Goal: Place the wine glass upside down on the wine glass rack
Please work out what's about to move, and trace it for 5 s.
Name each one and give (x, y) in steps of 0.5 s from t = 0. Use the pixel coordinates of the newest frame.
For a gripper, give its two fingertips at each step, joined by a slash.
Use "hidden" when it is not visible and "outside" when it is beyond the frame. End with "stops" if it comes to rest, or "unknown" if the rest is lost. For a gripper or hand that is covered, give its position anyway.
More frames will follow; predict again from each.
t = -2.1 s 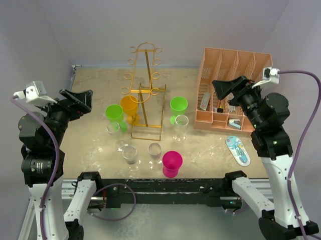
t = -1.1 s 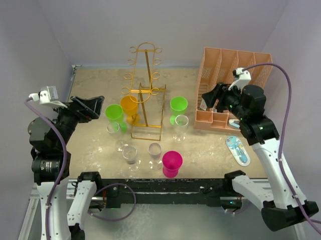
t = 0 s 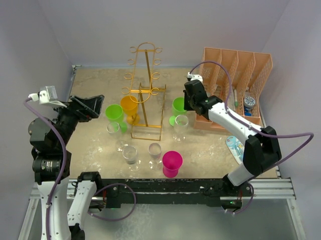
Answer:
green plastic wine glass: (179, 109) (192, 92) (198, 85) (194, 81) (193, 73) (193, 73) (192, 77) (188, 80) (184, 81) (170, 76) (174, 80)
robot's left gripper: (88, 98)/(102, 95) (91, 94)/(103, 91) (104, 77)/(106, 73) (107, 69)/(104, 64) (145, 71)/(145, 64) (175, 77)/(174, 72) (174, 68)/(173, 66) (172, 66)/(172, 65) (169, 62)/(169, 62) (155, 59)/(155, 58) (175, 67)/(176, 67)
robot's right gripper: (187, 104)/(188, 104) (201, 90)/(201, 90) (220, 88)/(220, 88) (210, 81)/(210, 81) (204, 73)/(204, 73) (206, 71)/(206, 71) (203, 77)/(203, 77) (198, 86)/(198, 86) (192, 92)/(195, 91) (207, 92)/(213, 94) (203, 78)/(208, 76)

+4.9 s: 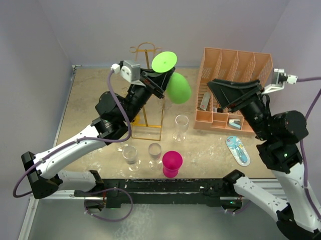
green plastic wine glass: (173, 79) (182, 83) (182, 79) (187, 71) (176, 58) (167, 58) (165, 58) (165, 54) (163, 58) (163, 66) (163, 63)
robot's left gripper: (172, 66)/(173, 66) (186, 76)/(187, 77) (185, 78)/(186, 79) (153, 72)/(164, 81) (100, 88)/(113, 88) (80, 100)/(94, 97) (76, 100)/(91, 97) (77, 100)/(92, 98) (78, 100)/(93, 98) (78, 100)/(93, 98) (82, 101)/(97, 99)
robot's right gripper: (207, 80)/(212, 78) (187, 75)/(190, 76) (187, 77)/(187, 77) (190, 68)/(190, 68) (176, 53)/(176, 53) (165, 51)/(165, 51) (163, 50)/(163, 50) (163, 47)/(163, 47) (160, 48)/(160, 48) (159, 46)/(161, 49) (156, 46)/(165, 53)

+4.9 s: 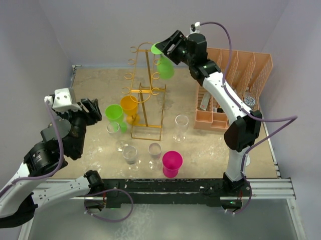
green plastic wine glass: (116, 116) (116, 116) (116, 116) (116, 116) (113, 117) (109, 118) (84, 93) (87, 70) (111, 71) (127, 77) (129, 78)
robot's left gripper: (81, 101)/(96, 99) (94, 103)/(110, 102) (112, 108)/(119, 107) (98, 109)/(105, 106) (103, 118)/(107, 116) (99, 117)/(99, 117) (71, 97)/(71, 96) (69, 72)/(70, 72) (99, 68)/(100, 68) (107, 70)/(107, 70) (111, 71)/(111, 71)
robot's right gripper: (157, 46)/(165, 53) (167, 52)/(179, 58) (191, 72)/(202, 75) (192, 84)/(203, 87) (194, 84)/(204, 87) (194, 83)/(204, 85) (185, 74)/(192, 75) (170, 71)/(170, 73) (143, 75)/(142, 79) (141, 74)/(138, 80) (144, 69)/(141, 73)

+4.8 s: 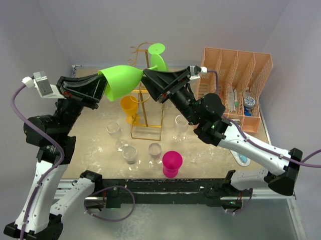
green plastic wine glass: (129, 78) (129, 77) (128, 78) (131, 78) (148, 75) (150, 68) (134, 66) (123, 67) (118, 71) (107, 60) (109, 54)
robot's left gripper: (109, 71)/(109, 71) (111, 71)/(111, 72) (110, 75)/(110, 76) (113, 77)/(113, 78) (113, 88)/(118, 93) (89, 79)/(94, 82) (98, 61)/(97, 60) (108, 65)/(108, 63) (111, 67)/(111, 67) (100, 58)/(100, 58) (106, 43)/(106, 42)
robot's right gripper: (144, 70)/(141, 76) (141, 67)/(139, 71) (142, 66)/(142, 66) (139, 60)/(139, 60) (162, 54)/(162, 54) (162, 53)/(162, 53) (124, 59)/(125, 59) (119, 63)/(120, 62) (112, 69)/(112, 69) (121, 85)/(130, 67) (162, 89)/(176, 71)

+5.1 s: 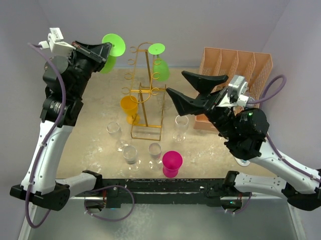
green plastic wine glass: (111, 53) (113, 54) (118, 53) (123, 52) (125, 53) (125, 53) (127, 55) (128, 59) (130, 63) (133, 62) (135, 61)
robot's left gripper: (109, 44)/(109, 43) (117, 41)/(117, 41) (124, 40)/(124, 40) (129, 42)/(129, 42) (131, 45)/(131, 44) (131, 45)/(132, 45) (134, 46)/(134, 45) (131, 47)/(131, 47) (130, 50)/(133, 47) (128, 58)/(132, 54) (117, 60)/(126, 55)
robot's right gripper: (168, 87)/(182, 71) (168, 98)/(179, 88) (164, 107)/(173, 99) (162, 110)/(171, 104) (163, 110)/(171, 104) (162, 110)/(170, 104) (162, 110)/(170, 105) (163, 110)/(171, 105) (163, 111)/(171, 105) (164, 111)/(171, 106) (169, 111)/(178, 109)

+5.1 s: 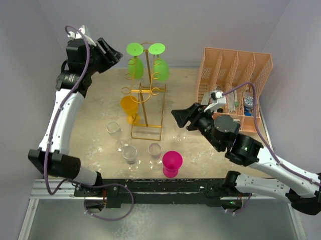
clear wine glass: (181, 127) (181, 127) (181, 127) (183, 122) (190, 108) (198, 94) (204, 82) (201, 78) (193, 78) (184, 78) (177, 77)
robot's left gripper: (112, 61)/(121, 55) (94, 87)/(105, 82) (90, 98)/(101, 94) (91, 98)/(102, 94) (95, 94)/(105, 91) (106, 74)/(113, 72) (135, 69)/(137, 66) (171, 77)/(174, 72) (176, 68)/(177, 63) (177, 64)/(177, 62) (169, 64)/(168, 62)
robot's right gripper: (173, 110)/(182, 110) (174, 117)/(184, 117) (172, 121)/(179, 121) (175, 121)/(176, 121) (182, 109)/(184, 110) (193, 96)/(195, 96) (217, 83)/(217, 84) (211, 80)/(211, 80) (206, 83)/(205, 82) (195, 83)/(195, 82) (190, 82)/(190, 81)

